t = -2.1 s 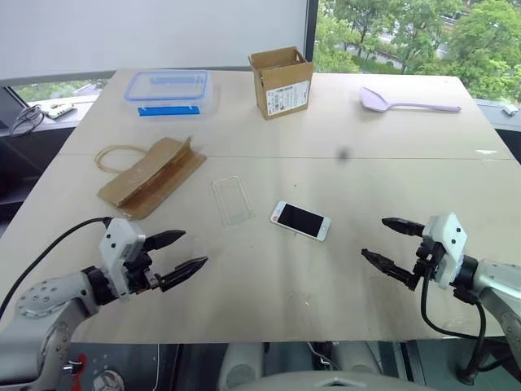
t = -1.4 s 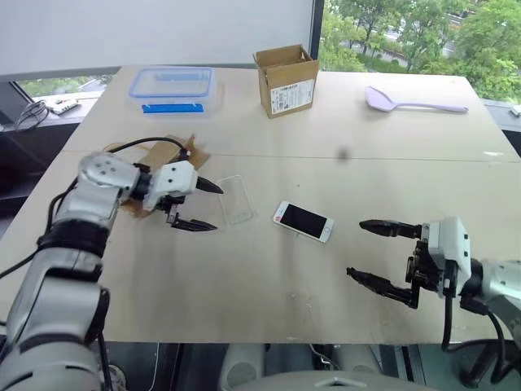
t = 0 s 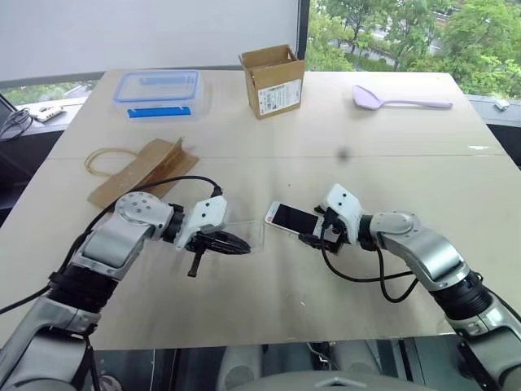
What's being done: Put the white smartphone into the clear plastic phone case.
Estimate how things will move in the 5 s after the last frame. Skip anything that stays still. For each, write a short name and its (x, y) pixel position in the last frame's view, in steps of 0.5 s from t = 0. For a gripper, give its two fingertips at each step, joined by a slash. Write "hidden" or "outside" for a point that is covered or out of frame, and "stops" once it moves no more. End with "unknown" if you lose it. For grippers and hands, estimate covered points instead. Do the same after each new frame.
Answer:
white smartphone: (296, 220) (326, 221) (362, 220) (350, 220) (311, 224) (305, 225) (304, 222) (302, 222) stops
clear plastic phone case: (234, 237) (251, 231) (282, 224) (295, 223) (293, 222) (293, 222) stops
left gripper: (250, 248)/(249, 251) (270, 244)/(268, 248) (304, 237)/(303, 243) (291, 232)/(295, 246) (244, 225)/(257, 250) (234, 224)/(249, 251) (237, 222)/(252, 249) (239, 217)/(255, 242) (240, 213)/(258, 235) (240, 209)/(258, 232) (239, 205)/(259, 226)
right gripper: (315, 209)/(299, 236) (344, 216)/(330, 239) (381, 221)/(363, 241) (368, 218)/(353, 241) (329, 214)/(321, 242) (321, 213)/(315, 242) (320, 209)/(314, 244) (302, 209)/(299, 228) (284, 209)/(283, 212) (280, 212)/(279, 215) (278, 215)/(277, 218)

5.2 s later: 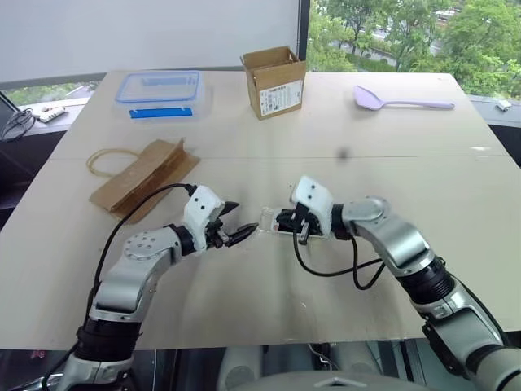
left gripper: (239, 204)/(259, 224) (239, 207)/(259, 226) (239, 210)/(259, 229) (238, 212)/(258, 231) (237, 214)/(256, 234) (236, 215)/(256, 235) (237, 215)/(257, 235) (237, 215)/(256, 235) (236, 215)/(256, 235) (236, 216)/(256, 235) (243, 221)/(257, 235)
right gripper: (277, 216)/(276, 219) (279, 198)/(279, 202) (283, 195)/(282, 198) (281, 206)/(280, 210) (279, 210)/(278, 213) (285, 225)/(284, 228) (291, 238)/(290, 241) (289, 235)/(288, 238) (287, 227)/(286, 230) (284, 219)/(283, 222) (288, 222)/(287, 226)

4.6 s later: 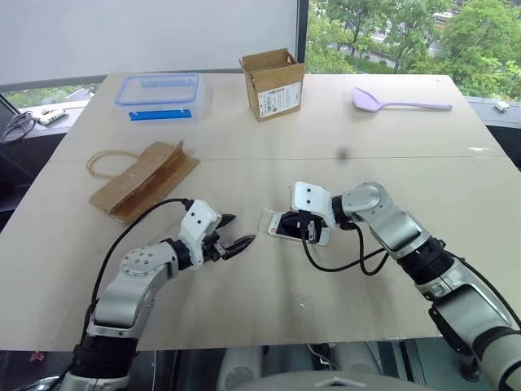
white smartphone: (300, 228) (302, 230) (305, 232) (305, 233) (301, 231) (298, 229) (293, 224) (291, 219) (292, 213) (292, 208) (292, 208)
clear plastic phone case: (288, 225) (291, 226) (294, 227) (292, 227) (290, 225) (288, 223) (287, 219) (287, 213) stops
left gripper: (236, 216)/(256, 235) (245, 222)/(257, 235) (254, 228)/(259, 234) (264, 227)/(265, 230) (260, 225)/(261, 228) stops
right gripper: (282, 219)/(281, 222) (289, 223)/(289, 226) (297, 227)/(297, 231) (311, 223)/(311, 226) (318, 224)/(317, 227) (324, 226)/(323, 229) (325, 222)/(325, 225) (329, 214)/(328, 217) (319, 215)/(318, 218) (312, 215)/(311, 218) (314, 195)/(314, 197)

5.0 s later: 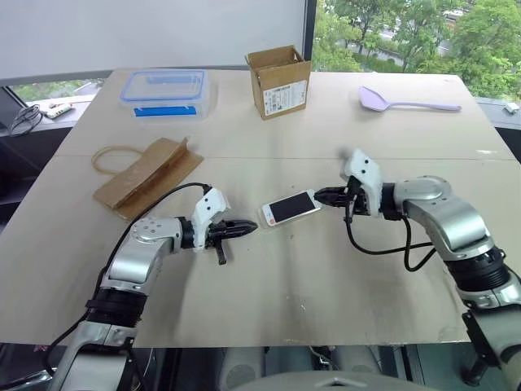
white smartphone: (292, 208) (292, 208) (287, 210) (286, 213) (287, 210) (285, 211) (281, 219) (283, 216) stops
clear plastic phone case: (287, 211) (287, 211) (282, 213) stops
left gripper: (257, 224)/(258, 226) (256, 226)/(257, 228) (253, 231)/(254, 233) (249, 232)/(250, 235) (248, 224)/(249, 226) stops
right gripper: (314, 195)/(314, 197) (278, 210)/(278, 213) (269, 215)/(269, 218) (265, 220)/(265, 223) (307, 177)/(307, 180) (312, 191)/(312, 193) (313, 210)/(313, 213) (322, 198)/(322, 200) (312, 213)/(312, 216) (303, 220)/(302, 223) (284, 222)/(283, 225)

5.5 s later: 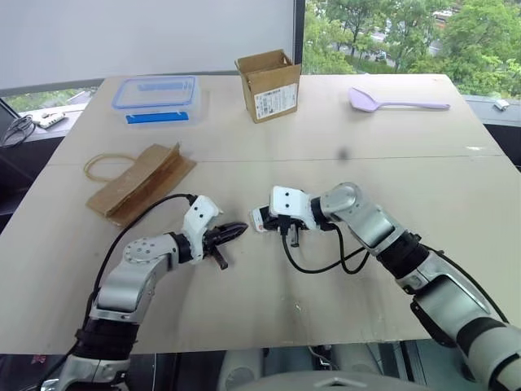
white smartphone: (282, 213) (283, 212) (285, 211) (280, 213) (274, 214) (267, 218) (270, 224) (274, 230) (275, 230) (276, 231) (275, 235)
clear plastic phone case: (278, 215) (279, 214) (281, 214) (279, 214) (274, 216) (267, 220) (270, 225) (273, 231) (274, 231) (275, 231) (275, 235)
left gripper: (247, 224)/(247, 226) (248, 225)/(249, 227) (250, 223)/(251, 226) (252, 222)/(252, 224) (246, 223)/(247, 226) (237, 225)/(238, 227) (247, 220)/(248, 223) (257, 216)/(258, 219) (264, 224)/(265, 227) (264, 225)/(265, 228) (265, 232)/(266, 235)
right gripper: (265, 223)/(264, 226) (278, 200)/(277, 203) (304, 193)/(304, 196) (305, 195)/(305, 199) (300, 197)/(300, 200) (295, 209)/(295, 212) (308, 208)/(308, 211) (322, 208)/(322, 211) (306, 219)/(306, 222) (293, 229)/(293, 232) (289, 233)/(289, 236)

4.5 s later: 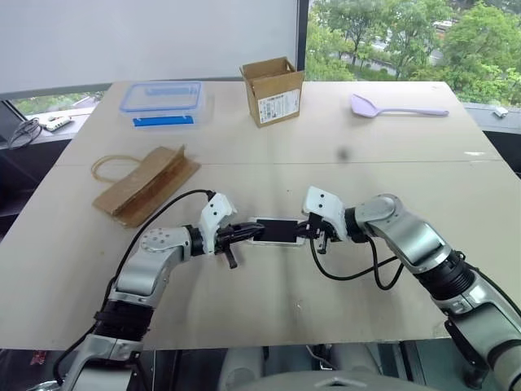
right gripper: (293, 229)/(293, 232) (289, 233)/(289, 236) (282, 235)/(282, 239) (292, 236)/(292, 240) (299, 237)/(299, 240) (296, 232)/(296, 235) (298, 241)/(298, 244) (301, 244)/(301, 247) (293, 240)/(293, 244) (297, 236)/(295, 241) (304, 231)/(300, 238)

